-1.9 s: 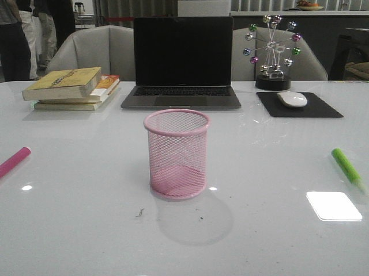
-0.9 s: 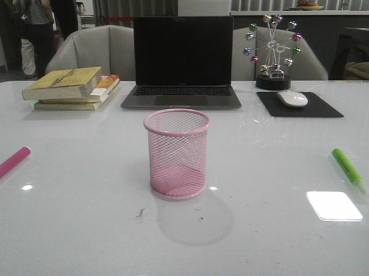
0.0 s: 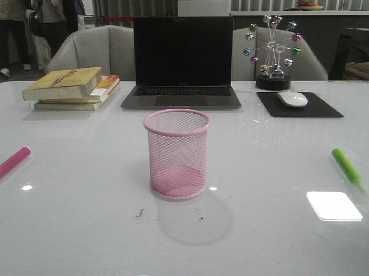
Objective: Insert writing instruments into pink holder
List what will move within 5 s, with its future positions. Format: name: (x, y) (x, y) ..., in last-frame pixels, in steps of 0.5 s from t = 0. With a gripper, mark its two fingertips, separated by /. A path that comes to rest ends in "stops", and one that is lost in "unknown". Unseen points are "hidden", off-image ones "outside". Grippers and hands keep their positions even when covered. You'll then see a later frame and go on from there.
green highlighter pen: (350, 171) (350, 171) (350, 171) (350, 171) (351, 172) (355, 174) (315, 98) (225, 47) (193, 105) (173, 142) (173, 142)
robot's right gripper: outside outside outside (368, 149)/outside (328, 163)/(360, 163) (336, 169)/(355, 169) (303, 83)/(321, 82) outside (159, 83)/(175, 79) (169, 45)/(195, 40) (352, 19)/outside

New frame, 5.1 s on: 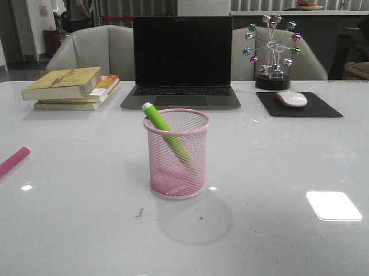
pink highlighter pen: (7, 166) (7, 166) (7, 166) (7, 166) (6, 163) (3, 158) (8, 140) (81, 29) (180, 38) (193, 84) (186, 106)
robot's left gripper: outside outside outside outside/(4, 144) outside/(25, 161) outside/(20, 167) (10, 136)/(23, 137) outside (201, 0)/outside (211, 68)/(224, 69) (203, 83)/(230, 86)

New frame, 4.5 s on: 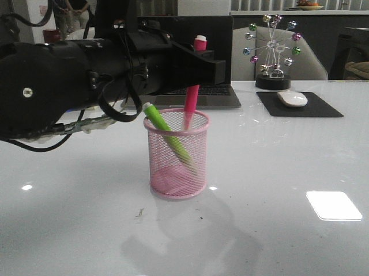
pink highlighter pen: (193, 85) (186, 107) (178, 128) (175, 137) stops
robot's left gripper: (210, 70)/(224, 71) (202, 81)/(230, 84) (127, 25)/(155, 32) outside outside outside outside outside outside outside outside

